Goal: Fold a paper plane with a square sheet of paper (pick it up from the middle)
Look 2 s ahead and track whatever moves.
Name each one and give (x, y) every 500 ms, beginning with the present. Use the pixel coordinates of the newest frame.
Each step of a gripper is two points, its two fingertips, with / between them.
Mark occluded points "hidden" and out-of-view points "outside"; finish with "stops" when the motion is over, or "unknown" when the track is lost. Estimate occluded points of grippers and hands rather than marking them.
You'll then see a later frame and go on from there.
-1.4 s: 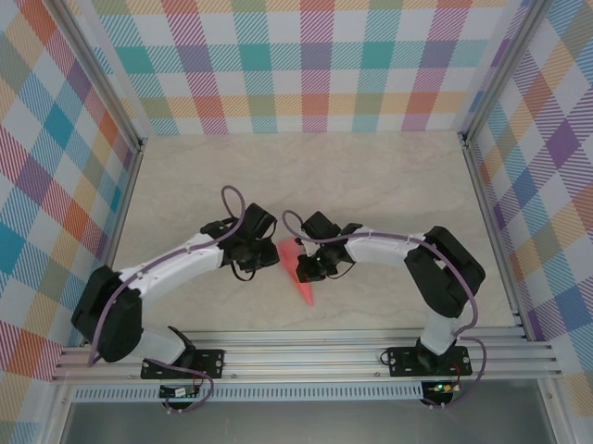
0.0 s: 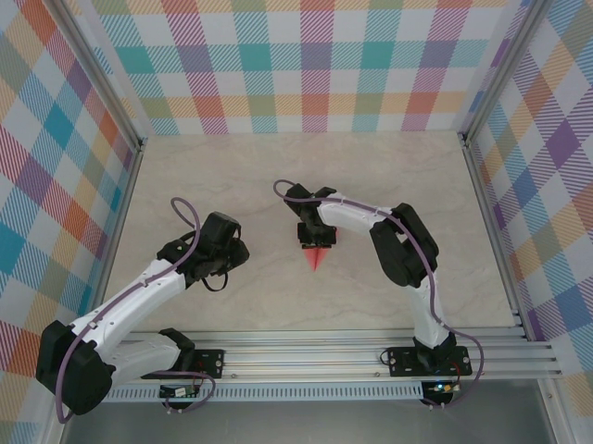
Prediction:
robot's left gripper: (233, 257)/(241, 252) (229, 255)/(239, 250) (192, 242)/(223, 229) (163, 235)/(195, 224) (178, 226)/(209, 220)
robot's right gripper: (311, 247)/(321, 246) (307, 243)/(325, 242) (358, 204)/(387, 207) (406, 226)/(439, 231) (391, 217)/(422, 217)

